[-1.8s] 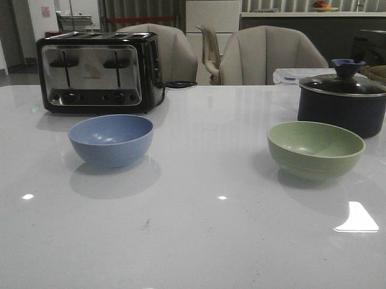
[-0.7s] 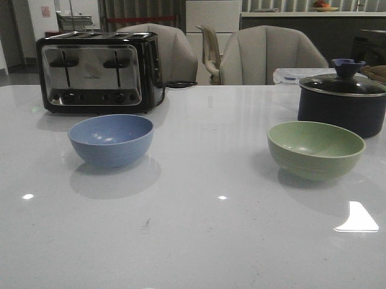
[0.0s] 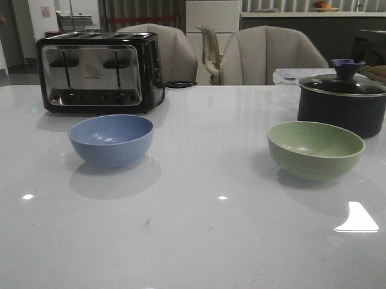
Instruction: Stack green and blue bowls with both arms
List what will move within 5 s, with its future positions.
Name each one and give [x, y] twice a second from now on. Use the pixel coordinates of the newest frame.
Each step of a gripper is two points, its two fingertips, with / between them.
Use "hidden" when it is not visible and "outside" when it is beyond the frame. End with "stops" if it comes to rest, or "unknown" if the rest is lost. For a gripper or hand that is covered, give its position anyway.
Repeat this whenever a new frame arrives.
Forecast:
green bowl: [316, 151] [316, 151] [316, 151] [316, 151] [316, 151] [317, 150] [318, 149] [270, 140] [224, 152] [216, 164] [216, 164]
robot's right gripper: outside outside outside outside outside [348, 138]/outside [347, 156]/[361, 157] [305, 122]/[317, 122] [241, 156]/[252, 155] [230, 124]/[259, 123] [312, 37]/[349, 33]

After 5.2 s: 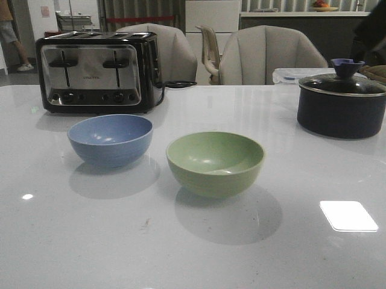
blue bowl: [111, 140] [111, 140] [111, 140] [111, 140] [111, 140] [109, 128] [123, 81] [172, 96] [212, 144] stops
robot's left gripper: outside outside outside/[38, 74] [58, 123]/[88, 129] [78, 134]/[94, 138] [79, 137]/[87, 138] [84, 53]/[91, 54] [159, 94]/[166, 95] [173, 121]/[197, 125] [156, 43]/[188, 41] [42, 21]/[77, 18]
robot's right gripper: [374, 50]/outside outside stops

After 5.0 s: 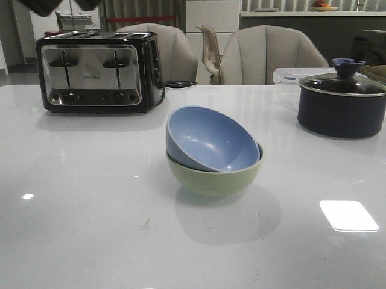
robot's left gripper: [54, 20]/[89, 17] outside outside outside outside outside outside outside stops

